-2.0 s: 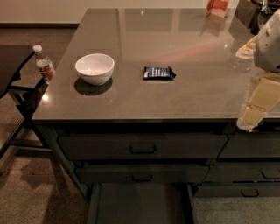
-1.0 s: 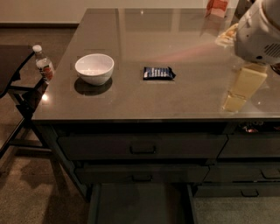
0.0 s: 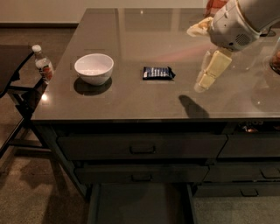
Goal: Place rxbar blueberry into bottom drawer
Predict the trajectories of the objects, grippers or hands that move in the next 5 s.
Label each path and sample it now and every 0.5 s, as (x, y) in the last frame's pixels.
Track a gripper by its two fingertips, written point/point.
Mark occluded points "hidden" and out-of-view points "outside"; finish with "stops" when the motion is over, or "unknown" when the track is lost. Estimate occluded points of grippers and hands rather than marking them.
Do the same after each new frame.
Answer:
robot gripper with yellow fingers: (188, 32)/(198, 89) (185, 34)/(195, 90) (178, 37)/(185, 88) (170, 40)/(174, 85) (164, 45)/(168, 83) (164, 49)/(166, 84) (162, 51)/(162, 85) (161, 53)/(160, 86) (158, 57)/(158, 84) (156, 61)/(156, 81) (154, 65)/(155, 77)

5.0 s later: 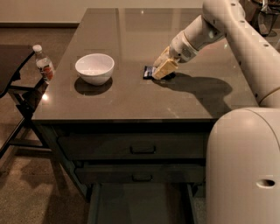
dark blue rxbar blueberry bar: (159, 73) (159, 73) (158, 74) (164, 73) (171, 74) (182, 89) (197, 111) (205, 139) (201, 147) (189, 166) (179, 172)
robot gripper with yellow fingers: (154, 65)/(155, 77) (154, 65)/(155, 78) (153, 66)/(154, 78) (159, 65)/(160, 78) (165, 64)/(166, 79) (176, 78)/(177, 95) (189, 100)/(189, 119) (197, 128)/(196, 149) (193, 137)/(192, 158) (183, 155)/(180, 176) (175, 163)/(171, 182)

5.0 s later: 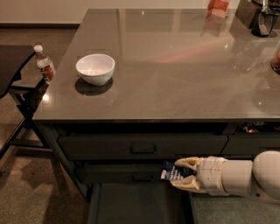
dark blue rxbar blueberry bar: (179, 172) (179, 173) (178, 174) (172, 177) (167, 184) (163, 191) (161, 195) (157, 196) (156, 197) (156, 199) (155, 201)
robot gripper with yellow fingers: (175, 163)/(171, 182) (176, 164)/(171, 182) (177, 166)/(171, 182) (171, 169)/(166, 184) (167, 176)/(162, 191) (164, 184)/(159, 198) (162, 189)/(157, 202) (158, 190)/(154, 203) (157, 191)/(153, 203) (156, 192)/(152, 205) (154, 195)/(152, 207)

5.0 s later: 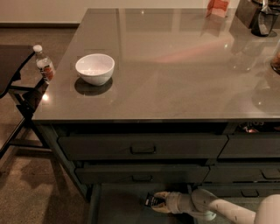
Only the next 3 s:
robot gripper with yellow fingers: (154, 195)/(152, 207) (152, 197)/(150, 209) (152, 197)/(148, 209) stops

